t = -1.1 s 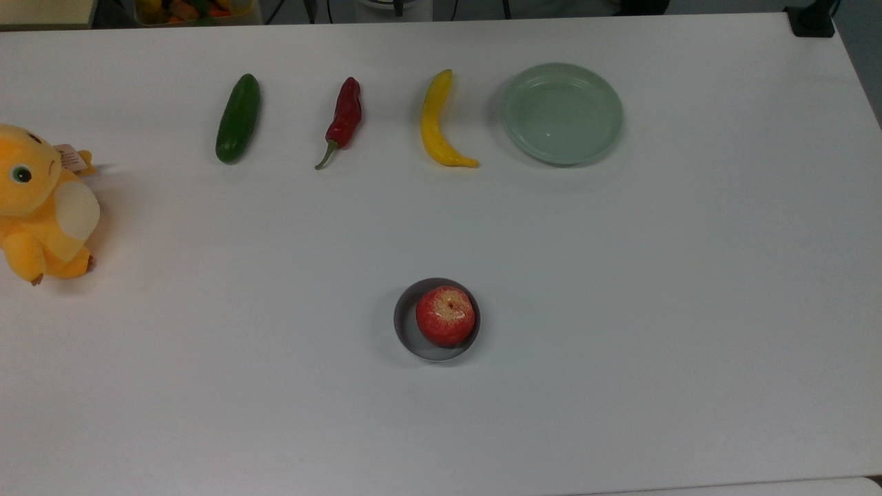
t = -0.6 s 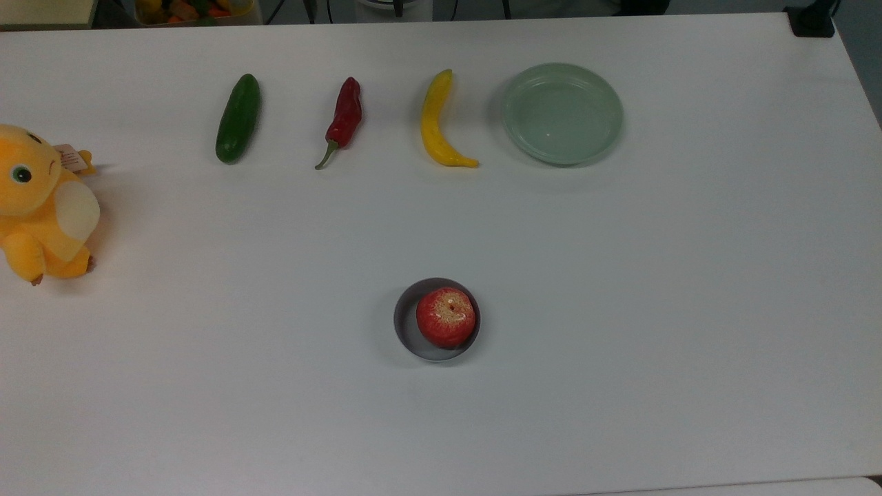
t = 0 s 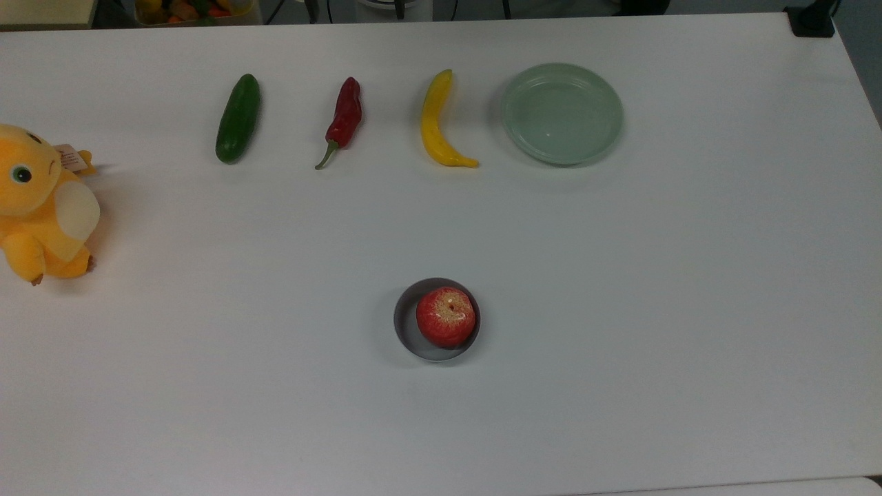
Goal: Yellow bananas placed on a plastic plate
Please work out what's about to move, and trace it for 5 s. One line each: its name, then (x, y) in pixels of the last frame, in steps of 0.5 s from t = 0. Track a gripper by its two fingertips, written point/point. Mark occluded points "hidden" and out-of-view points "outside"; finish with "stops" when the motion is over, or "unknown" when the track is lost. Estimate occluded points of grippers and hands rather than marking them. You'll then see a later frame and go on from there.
yellow banana: (436, 125) (436, 125) (436, 125) (436, 125) (436, 125) (436, 125) (436, 125) (436, 125) (436, 125) (434, 123) (423, 100)
black two-finger gripper: (314, 23)/(401, 19) (332, 35)/(414, 31) (345, 48)/(421, 44) (348, 52)/(420, 45) (354, 63)/(420, 57) (352, 93)/(415, 86) (361, 117)/(421, 113) (381, 122)/(440, 116) (394, 127)/(449, 121) (410, 134)/(442, 129) (408, 114)/(430, 110)

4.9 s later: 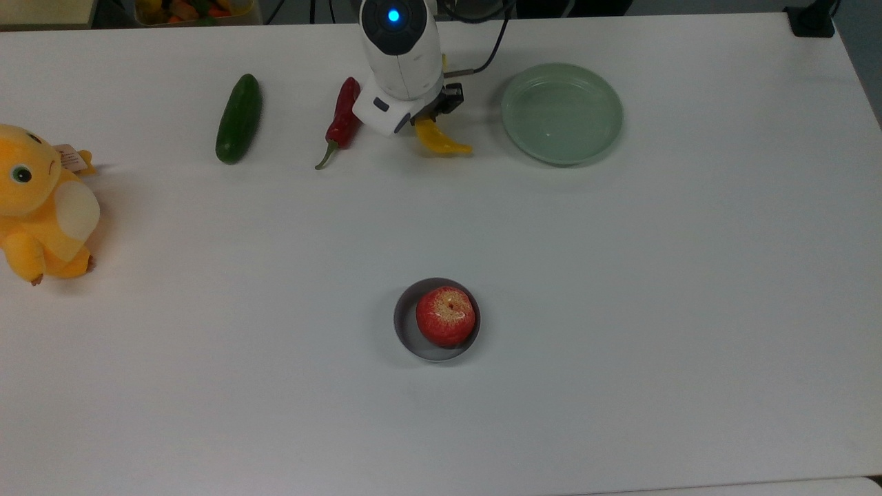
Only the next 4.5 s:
yellow banana: (427, 112) (405, 55) (398, 25) (464, 27) (535, 69) (549, 99) (551, 109) (544, 117) stops
black two-finger gripper: (412, 124)/(434, 120) (390, 72)/(415, 68) (383, 46)/(410, 40) (449, 50)/(475, 44) (517, 92)/(542, 85) (532, 119)/(556, 112) (532, 125)/(563, 117) (514, 120)/(574, 107) (481, 55)/(551, 47) outside

